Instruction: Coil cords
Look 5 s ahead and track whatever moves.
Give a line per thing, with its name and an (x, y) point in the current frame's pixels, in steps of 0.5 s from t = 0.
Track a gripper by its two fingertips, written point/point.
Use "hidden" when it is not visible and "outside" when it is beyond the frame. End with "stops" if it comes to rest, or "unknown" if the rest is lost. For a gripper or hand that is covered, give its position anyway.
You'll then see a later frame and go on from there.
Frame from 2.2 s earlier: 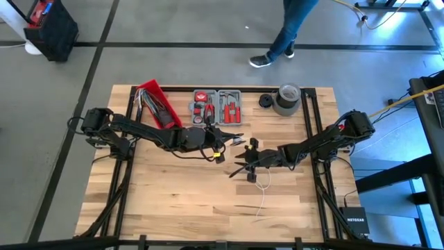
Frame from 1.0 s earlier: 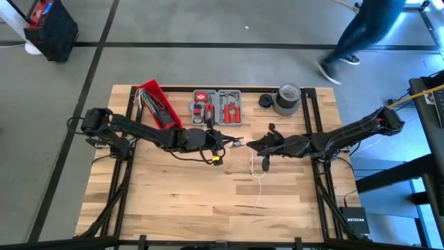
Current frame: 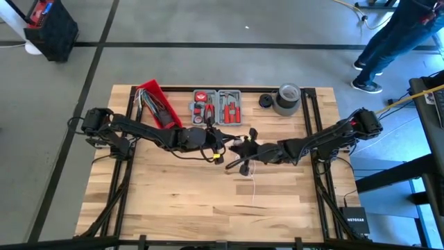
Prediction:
robot's right gripper: (229, 148)/(229, 148) (231, 155)/(231, 151) (241, 165)/(241, 160) (236, 160)/(236, 159) (223, 149)/(223, 149) (232, 154)/(232, 153) (242, 159)/(243, 153) (241, 166)/(242, 159) (237, 167)/(238, 162) (249, 153)/(249, 153) (252, 148)/(252, 147)

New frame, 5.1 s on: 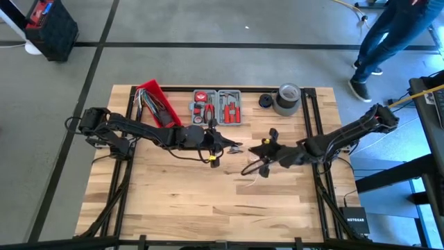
white cord: (246, 162) (237, 165) (237, 158) (239, 158) (241, 158) (241, 159) (241, 160) (241, 159) (239, 155) (235, 152) (229, 154)
robot's right gripper: (249, 150)/(249, 150) (233, 153)/(233, 153) (226, 151)/(226, 150) (230, 162)/(231, 155) (244, 165)/(245, 157) (244, 160)/(245, 153) (238, 165)/(239, 158) (238, 162)/(238, 161) (248, 147)/(248, 146) (239, 152)/(239, 152) (223, 154)/(223, 154)

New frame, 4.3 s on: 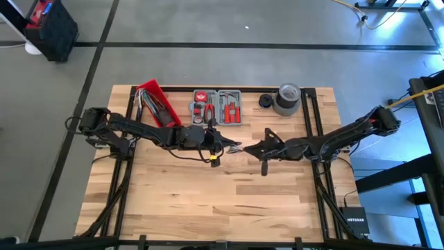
white cord: (237, 151) (231, 153) (226, 155) (223, 155) (223, 155) (226, 154) (227, 154) (229, 154) stops
robot's right gripper: (243, 148)/(243, 148) (228, 155)/(228, 155) (227, 155)/(227, 154) (228, 155)/(228, 155) (227, 149)/(227, 148) (234, 148)/(234, 148) (238, 148)/(238, 148) (238, 160)/(239, 154) (247, 167)/(247, 161) (243, 155)/(244, 150) (240, 151)/(240, 150)

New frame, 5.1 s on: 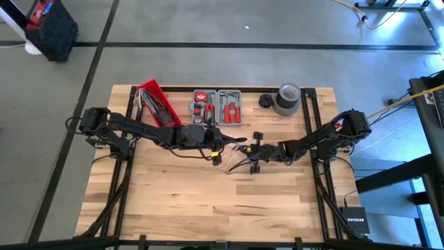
white cord: (232, 154) (236, 152) (241, 151) (245, 151) (246, 152) (244, 152) (243, 152) (242, 151) stops
robot's right gripper: (241, 151)/(241, 150) (246, 149)/(246, 149) (263, 153)/(263, 153) (277, 158)/(277, 157) (276, 158)/(278, 155) (261, 157)/(262, 150) (260, 154)/(261, 148) (269, 139)/(269, 139) (284, 120)/(285, 120) (280, 125)/(281, 123) (273, 136)/(277, 131)

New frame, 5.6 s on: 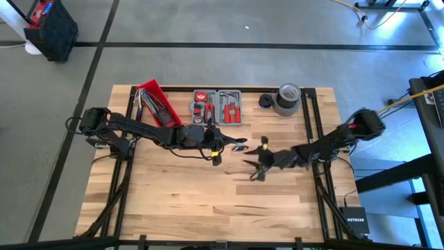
robot's right gripper: (243, 160)/(244, 153) (233, 157)/(234, 152) (233, 152)/(234, 150) (249, 147)/(249, 146) (255, 143)/(256, 142) (245, 151)/(245, 151) (231, 149)/(231, 148) (229, 151)/(229, 151) (233, 154)/(233, 151) (240, 163)/(242, 156) (223, 158)/(225, 151)

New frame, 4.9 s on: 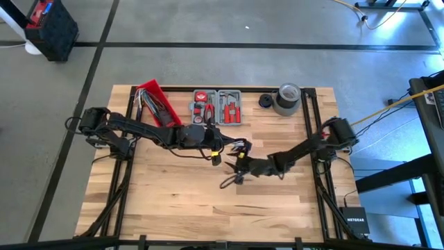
white cord: (237, 147) (238, 147) (239, 148) (240, 148) (241, 149) (242, 152) (237, 152) (237, 150) (237, 148) (237, 148) (233, 155)
robot's right gripper: (225, 161)/(227, 154) (221, 158)/(223, 151) (226, 154)/(226, 154) (247, 151)/(247, 151) (259, 143)/(259, 143) (247, 148)/(247, 148) (232, 150)/(232, 150) (226, 155)/(227, 155) (234, 153)/(234, 153) (243, 155)/(244, 149) (243, 172)/(244, 165)

